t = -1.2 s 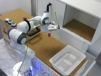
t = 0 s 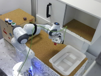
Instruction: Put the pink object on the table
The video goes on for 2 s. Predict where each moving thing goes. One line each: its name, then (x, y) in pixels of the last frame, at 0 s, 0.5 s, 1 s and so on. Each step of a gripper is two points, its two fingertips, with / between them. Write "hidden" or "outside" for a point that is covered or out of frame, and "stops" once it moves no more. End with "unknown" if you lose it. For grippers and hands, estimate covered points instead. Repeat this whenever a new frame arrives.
small pinkish-red cube: (55, 43) (57, 46) (58, 49) stops
gripper: (57, 42)/(55, 42) (59, 46)/(57, 45) (60, 48)/(58, 47) (62, 46)/(57, 44) (62, 40)/(56, 39)

